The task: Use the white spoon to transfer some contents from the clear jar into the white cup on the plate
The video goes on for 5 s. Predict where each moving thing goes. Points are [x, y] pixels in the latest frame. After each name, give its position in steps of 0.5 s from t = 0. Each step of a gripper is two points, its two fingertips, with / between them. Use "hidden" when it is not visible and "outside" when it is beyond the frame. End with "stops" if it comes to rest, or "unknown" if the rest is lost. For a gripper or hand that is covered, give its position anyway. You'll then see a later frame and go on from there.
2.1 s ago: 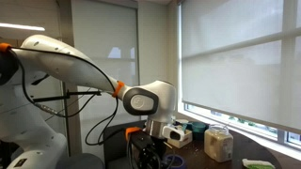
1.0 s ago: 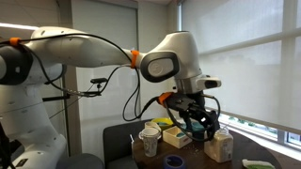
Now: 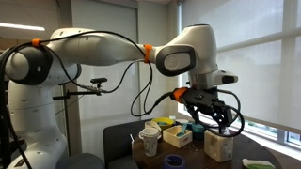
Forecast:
gripper: [222, 134]/[199, 124] [234, 132]/[210, 124] [239, 131]/[217, 122] [239, 131]/[217, 122] [230, 132]/[216, 123] [234, 133]/[220, 124] [230, 129]/[218, 122] [231, 129]/[220, 123] [227, 128]/[222, 125] [225, 126]/[224, 125] [229, 121]/[228, 121]

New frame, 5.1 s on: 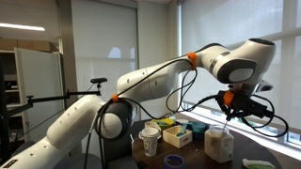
gripper: [229, 121]/[228, 121] [226, 120]/[225, 119] [228, 123]/[227, 122] [227, 127]/[226, 126] [227, 128]/[226, 127] [227, 129]/[226, 128] [227, 130]/[226, 129] [227, 130]/[227, 129] [229, 131]/[229, 130] [231, 130]/[231, 129] [232, 129]/[231, 128]

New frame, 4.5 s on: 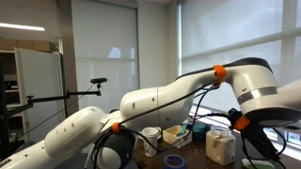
white spoon: [225, 131] [225, 131] [226, 130] [226, 130] [227, 127] [226, 122] [219, 116] [211, 112] [204, 110] [197, 107] [189, 102]
gripper: [231, 130]/[231, 129] [232, 128]/[232, 128] [236, 128]/[235, 127] [234, 127]/[234, 126] [236, 126]/[235, 125] [237, 123]/[236, 122] [229, 116]/[229, 115] [220, 112]/[219, 111] [214, 112]/[213, 111] [206, 107]/[205, 106] [196, 102]/[196, 101]

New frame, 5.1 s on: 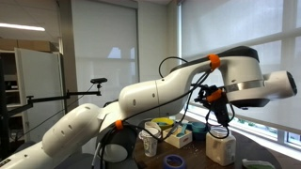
gripper: [196, 102]/[195, 101] [196, 102]/[195, 101] [196, 102]/[195, 101] [192, 102]/[192, 102] [182, 99]/[182, 98] [176, 99]/[176, 98] [171, 100]/[171, 99] [168, 101]/[168, 101] [167, 101]/[167, 101] [167, 102]/[167, 101] [166, 106]/[166, 106]

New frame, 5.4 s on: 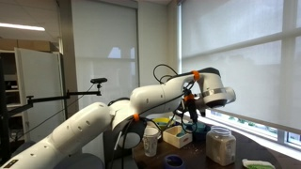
white spoon: [165, 114] [163, 115] [161, 115] [159, 117] [159, 118] [158, 118] [157, 117] stops

